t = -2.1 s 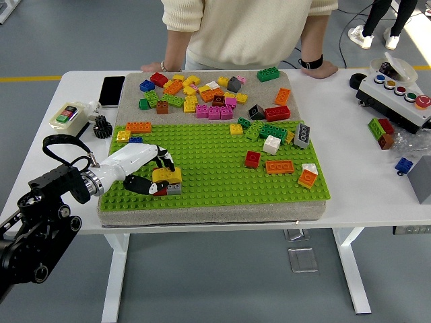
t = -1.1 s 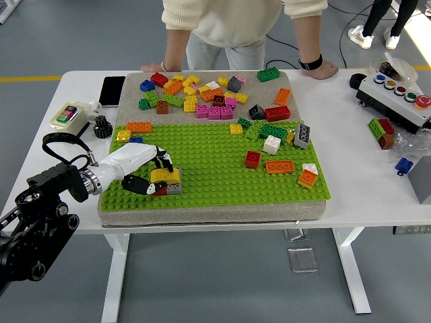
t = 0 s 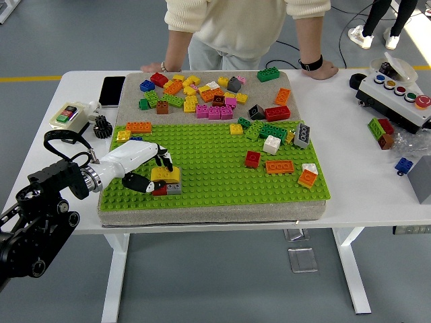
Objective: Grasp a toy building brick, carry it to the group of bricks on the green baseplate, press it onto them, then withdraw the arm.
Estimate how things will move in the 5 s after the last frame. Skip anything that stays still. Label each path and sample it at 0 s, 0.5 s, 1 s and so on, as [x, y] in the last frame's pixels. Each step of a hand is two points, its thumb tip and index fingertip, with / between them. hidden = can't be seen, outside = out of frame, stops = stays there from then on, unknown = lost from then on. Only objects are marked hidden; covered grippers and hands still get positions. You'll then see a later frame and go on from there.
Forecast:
white and black robot hand: [164, 183]/[171, 170] [165, 184]/[172, 171] [162, 186]/[171, 170] [164, 186]/[173, 168] [166, 186]/[174, 165] [168, 184]/[175, 162] [168, 182]/[175, 160] [166, 180]/[174, 156] [169, 186]/[169, 164] [171, 191]/[166, 171] [170, 192]/[165, 174]

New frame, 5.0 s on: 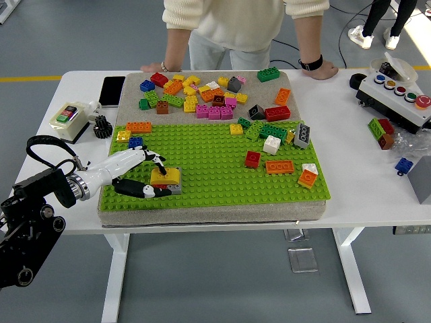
white and black robot hand: [170, 192]/[165, 174] [172, 192]/[166, 174] [172, 194]/[167, 175] [171, 194]/[167, 174] [171, 189]/[166, 169] [170, 188]/[166, 168] [158, 133]/[155, 110] [96, 55]/[104, 30] [68, 43]/[90, 28] [64, 45]/[84, 32] [66, 45]/[87, 34]
human hand on the left: [162, 73]/[142, 69] [162, 73]/[142, 69] [162, 73]/[142, 69] [158, 71]/[143, 69] [138, 63]/[145, 68] outside outside outside outside outside outside
human hand on the right: [302, 71]/[336, 69] [302, 71]/[336, 69] [302, 71]/[336, 69] [303, 70]/[336, 69] [307, 67]/[335, 71] [218, 43]/[225, 46] [79, 63]/[90, 64] outside outside outside outside

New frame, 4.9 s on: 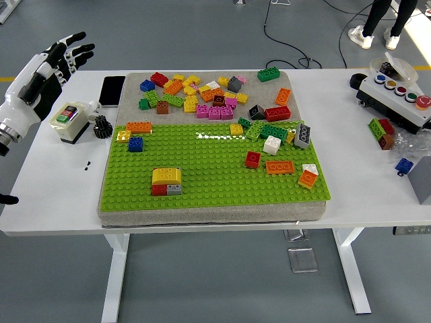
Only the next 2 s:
white and black robot hand: [64, 45]/[86, 34] [73, 44]/[93, 35] [78, 43]/[99, 35] [82, 43]/[102, 35] [83, 43]/[102, 35]

